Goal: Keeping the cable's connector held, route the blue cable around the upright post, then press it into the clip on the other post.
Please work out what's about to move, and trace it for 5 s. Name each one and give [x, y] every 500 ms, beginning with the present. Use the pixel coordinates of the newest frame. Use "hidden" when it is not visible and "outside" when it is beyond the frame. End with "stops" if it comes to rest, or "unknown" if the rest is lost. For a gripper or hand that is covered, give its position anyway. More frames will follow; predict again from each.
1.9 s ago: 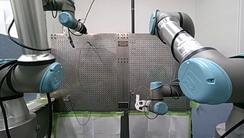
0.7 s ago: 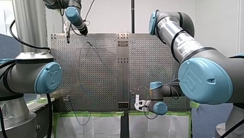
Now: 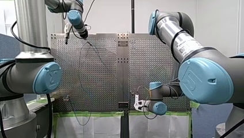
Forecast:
robot's left gripper: [87, 36] [87, 36] [84, 39] [79, 40] [81, 43] [83, 43] [79, 42] [83, 39] [84, 42] [84, 43] [78, 42]

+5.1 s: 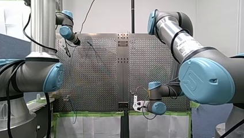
robot's left gripper: [79, 42] [82, 39] [83, 36] [83, 39] [82, 43] [83, 44] [85, 49] [84, 49] [85, 46] stops

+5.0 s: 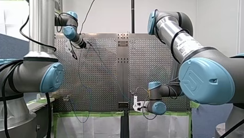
robot's left gripper: [85, 45] [86, 40] [87, 40] [87, 37] [87, 41] [86, 38] [86, 38] [89, 38] [96, 39] [97, 44] [98, 44]

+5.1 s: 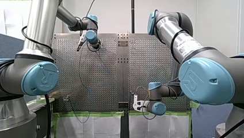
robot's left gripper: [98, 45] [100, 51] [102, 56] [103, 61] [103, 68] [107, 75] [110, 79] [112, 86] [116, 93] [121, 98] [128, 98]

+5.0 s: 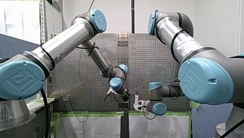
thin blue cable: [91, 83] [91, 83] [91, 83] [91, 83] [92, 83] [92, 82] [93, 82] [94, 82] [94, 82] [105, 110] [108, 118]
robot's right gripper: [143, 104] [143, 104] [143, 104] [143, 104] [143, 100] [146, 98] [150, 97] [153, 98] [154, 99] [156, 98] [156, 97]

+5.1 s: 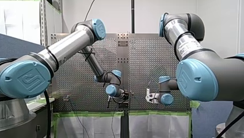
robot's right gripper: [156, 98] [155, 99] [156, 96] [156, 94] [157, 95] [157, 95] [157, 94] [156, 92] [157, 94] [159, 92] [159, 91]

